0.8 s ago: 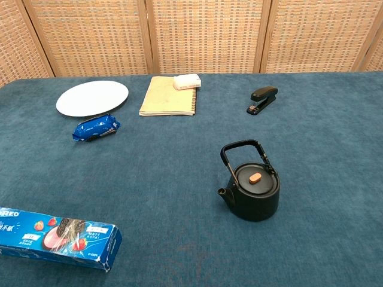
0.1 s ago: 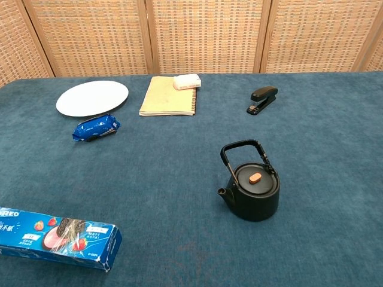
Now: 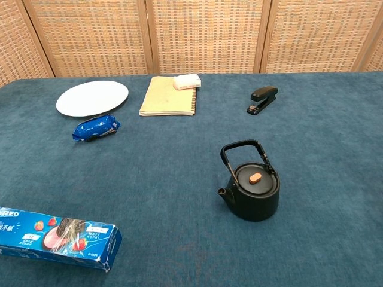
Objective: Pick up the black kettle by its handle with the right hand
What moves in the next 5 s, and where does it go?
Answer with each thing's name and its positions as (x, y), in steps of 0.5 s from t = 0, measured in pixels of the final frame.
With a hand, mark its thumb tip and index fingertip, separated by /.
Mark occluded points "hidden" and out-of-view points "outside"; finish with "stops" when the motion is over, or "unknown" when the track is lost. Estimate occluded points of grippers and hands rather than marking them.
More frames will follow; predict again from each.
black kettle: (252, 188) (252, 188) (252, 188) (252, 188) (252, 188) (254, 190) (256, 193) (256, 193) (257, 193) (259, 195) (258, 197)
right robot hand: outside (302, 162)/(241, 110) (272, 171)/(221, 124) (250, 180)/(215, 150) (256, 179)/(231, 158) (295, 178)/(260, 156) (331, 200)/(280, 166) (321, 220)/(276, 186) (317, 238)/(276, 203) (321, 248)/(285, 217) (310, 246)/(299, 215)

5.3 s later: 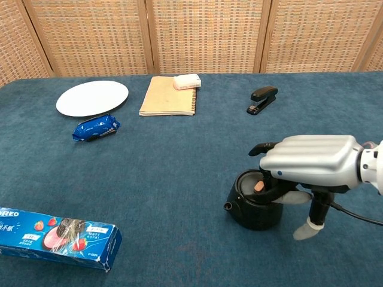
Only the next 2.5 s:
black kettle: (256, 199) (255, 200) (246, 178) (247, 166) (251, 154) (248, 144)
right robot hand: (296, 237)/(309, 197) (240, 200)/(281, 165) (221, 163)/(265, 144) (221, 133)/(260, 128) (223, 126)/(258, 118) (217, 115)/(250, 107)

